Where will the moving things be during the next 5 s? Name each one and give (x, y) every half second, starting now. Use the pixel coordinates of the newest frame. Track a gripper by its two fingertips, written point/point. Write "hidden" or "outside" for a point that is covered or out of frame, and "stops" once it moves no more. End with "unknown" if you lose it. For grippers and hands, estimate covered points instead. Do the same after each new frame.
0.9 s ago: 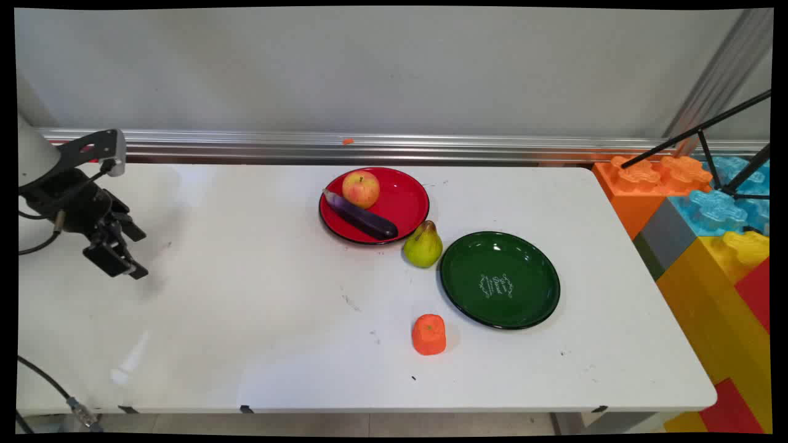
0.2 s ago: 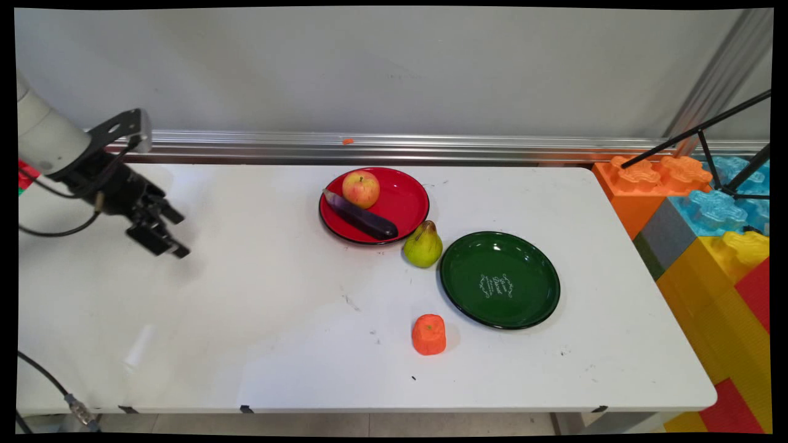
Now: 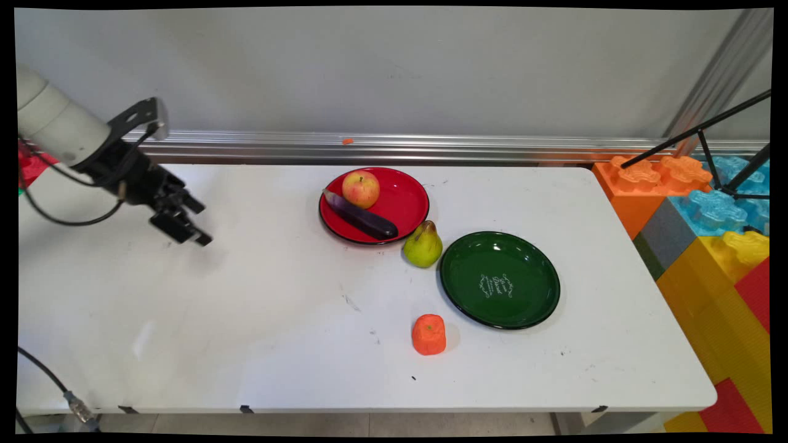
black robot gripper: (208, 241)/(202, 208) (260, 219)/(254, 189) (304, 208)/(302, 176) (320, 213)/(328, 178) (329, 216)/(348, 182) (339, 220)/(362, 188) (348, 226)/(373, 194) (357, 232)/(382, 201) (362, 235)/(387, 204) (366, 233)/(385, 209) (368, 227)/(377, 209)

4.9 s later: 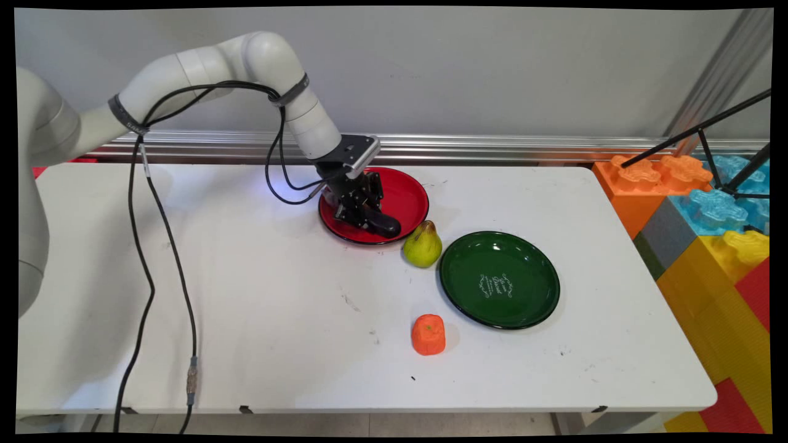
purple eggplant: (363, 214) (364, 206) (368, 188) (370, 170) (365, 172) (359, 180) (350, 209) (350, 236) (350, 263) (350, 279) (351, 285)
black robot gripper: (368, 228)/(377, 210) (370, 221)/(378, 202) (375, 201)/(382, 183) (379, 182)/(385, 164) (376, 183)/(381, 163) (371, 189)/(376, 168) (363, 219)/(367, 197) (363, 247)/(366, 225) (363, 274)/(366, 252) (363, 292)/(366, 270) (363, 298)/(366, 275)

